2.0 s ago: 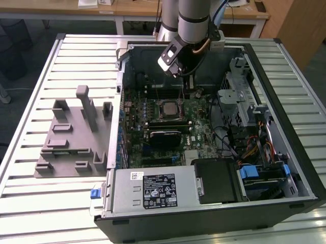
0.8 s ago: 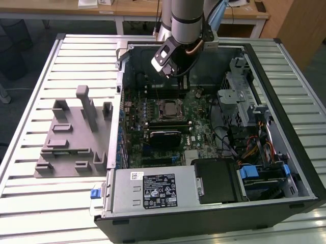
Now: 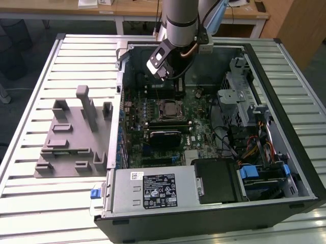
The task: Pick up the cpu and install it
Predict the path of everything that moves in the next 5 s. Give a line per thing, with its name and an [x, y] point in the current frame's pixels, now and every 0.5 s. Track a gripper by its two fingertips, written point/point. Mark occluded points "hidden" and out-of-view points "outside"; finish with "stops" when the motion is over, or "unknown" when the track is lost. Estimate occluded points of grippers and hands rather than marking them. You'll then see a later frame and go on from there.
gripper: [174, 115]/[174, 115] [172, 117]/[172, 117] [169, 118]/[169, 118] [169, 119]/[169, 119] stops

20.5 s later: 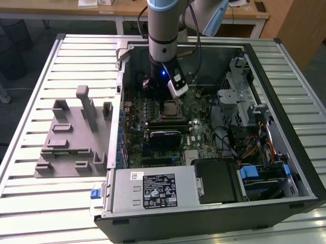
gripper: [156, 125]/[156, 125] [156, 125]/[156, 125] [157, 125]/[157, 125] [158, 125]/[158, 125] [159, 125]/[159, 125] [159, 124]/[159, 124] [159, 121]/[159, 121] [159, 120]/[159, 120] [161, 120]/[161, 120] [166, 120]/[166, 120] [167, 119]/[166, 119]

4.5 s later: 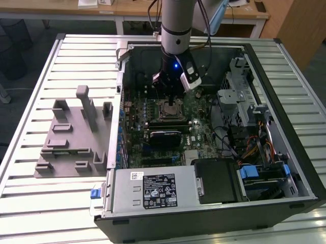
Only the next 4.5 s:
gripper: [166, 120]/[166, 120] [167, 119]/[166, 119] [167, 116]/[167, 116] [167, 115]/[167, 115] [167, 115]/[167, 115] [167, 115]/[167, 115] [165, 115]/[165, 115] [162, 115]/[161, 115] [157, 115]/[157, 115] [152, 116]/[152, 116]

